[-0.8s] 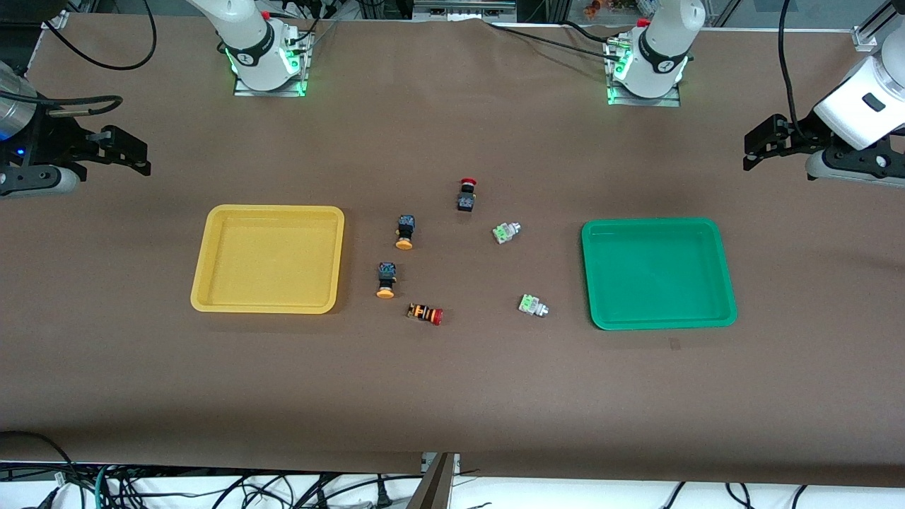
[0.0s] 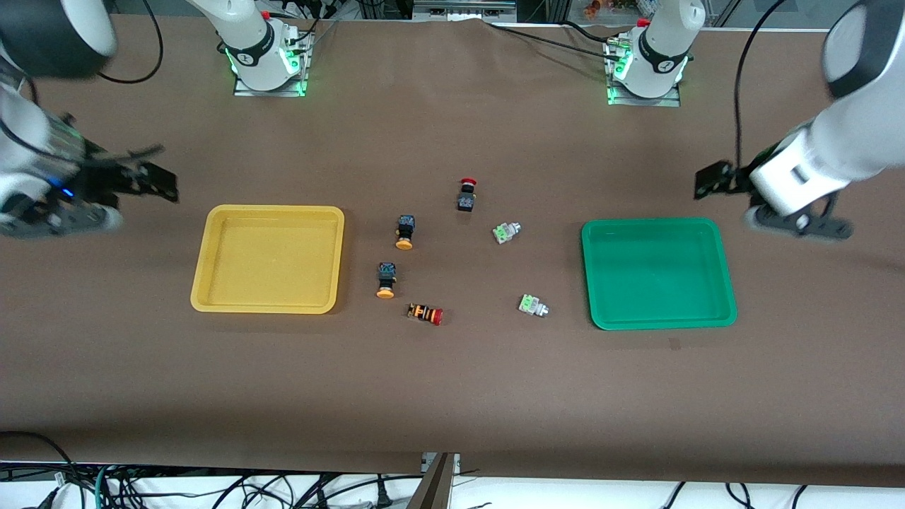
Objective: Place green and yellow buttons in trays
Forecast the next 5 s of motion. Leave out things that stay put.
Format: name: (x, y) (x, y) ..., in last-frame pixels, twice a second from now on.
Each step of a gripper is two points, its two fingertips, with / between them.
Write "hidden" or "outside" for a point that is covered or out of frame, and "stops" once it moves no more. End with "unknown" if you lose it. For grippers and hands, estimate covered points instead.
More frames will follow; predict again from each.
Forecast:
yellow button with black body: (386, 280) (386, 280) (386, 280) (386, 280) (353, 286) (286, 273) (249, 257) stops
yellow button with black body: (404, 232) (404, 232) (404, 232) (404, 232) (404, 232) (404, 232) (404, 232) (404, 232) (404, 232) (382, 241) (333, 259)
green and white button: (533, 305) (533, 305) (533, 305) (533, 305) (551, 300) (606, 286) (628, 278) stops
robot's left gripper: (697, 195)/(749, 204) (597, 285)/(639, 276) (564, 333)/(584, 300) (529, 321)/(546, 289) (533, 310)/(543, 297) (611, 294)/(626, 285) (613, 281)/(632, 277) (578, 262)/(615, 251) (509, 238)/(545, 227) (487, 235)/(520, 225) (492, 234)/(518, 225)
robot's right gripper: (121, 203)/(174, 198) (273, 273)/(316, 271) (348, 283)/(386, 284) (366, 286)/(400, 286) (367, 289)/(383, 288) (267, 278)/(284, 275) (239, 255)/(259, 253) (319, 252)/(358, 249) (380, 238)/(416, 237) (398, 238)/(414, 238) (314, 266)/(329, 264)

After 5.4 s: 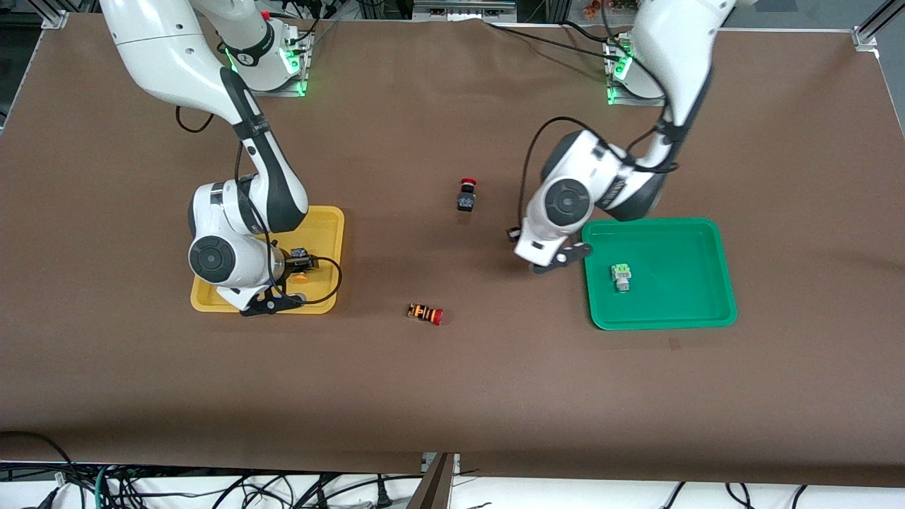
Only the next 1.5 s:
robot's left gripper: (521, 235)/(545, 226) (630, 270)/(658, 265) (649, 278)/(688, 277) (698, 248)/(752, 247)
robot's right gripper: (284, 270)/(311, 266) (257, 276)/(298, 269) (195, 258)/(242, 254) (120, 224)/(177, 220)

